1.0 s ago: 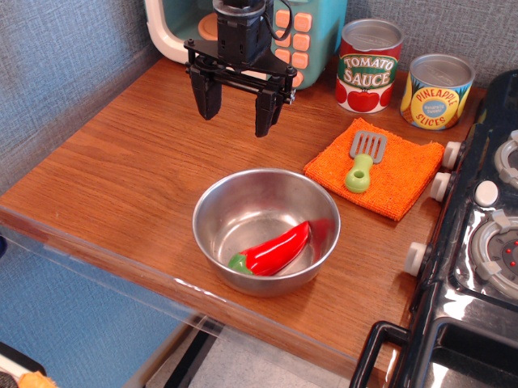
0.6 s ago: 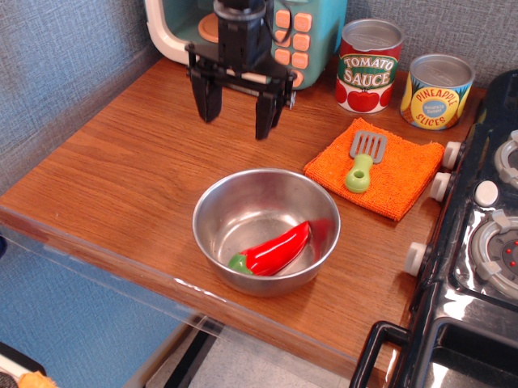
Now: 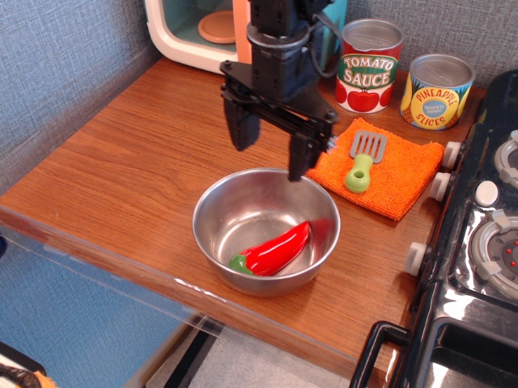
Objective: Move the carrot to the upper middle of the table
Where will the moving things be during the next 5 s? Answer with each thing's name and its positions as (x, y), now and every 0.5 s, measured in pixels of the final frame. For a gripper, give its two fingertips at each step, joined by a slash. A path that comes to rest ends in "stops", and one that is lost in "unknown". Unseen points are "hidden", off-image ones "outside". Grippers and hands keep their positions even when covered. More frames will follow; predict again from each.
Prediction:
red toy chili pepper: (272, 252) (273, 253) (275, 257) (276, 264) (269, 263) (261, 259) (259, 258) (259, 258) (258, 257) (258, 259) (259, 250)
steel bowl: (266, 231) (267, 231) (270, 235) (274, 245) (272, 246) (268, 244) stops
black robot gripper: (242, 149)/(295, 179) (239, 220)/(289, 254) (254, 252)/(296, 278) (272, 254)/(302, 274) (271, 218)/(292, 232) (265, 173)/(277, 179) (239, 214)/(272, 240) (227, 247)/(272, 280) (228, 259)/(274, 289) (244, 257)/(275, 281) (248, 242)/(278, 266)

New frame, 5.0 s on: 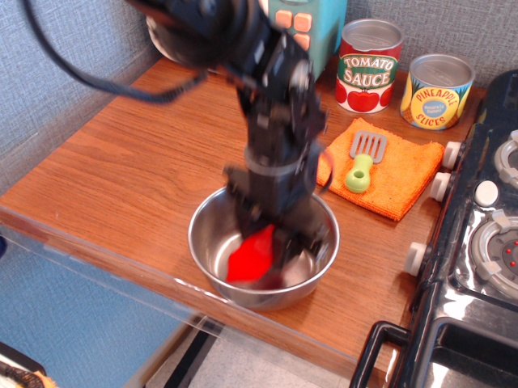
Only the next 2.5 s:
red toy chili pepper: (259, 250) (294, 135) (265, 119) (240, 124) (237, 127) (237, 127)
black robot gripper: (248, 242)/(278, 266) (285, 132)/(317, 151) (253, 118)/(283, 133) (226, 124)/(254, 135) (213, 128)/(253, 141) (222, 93)/(269, 112)

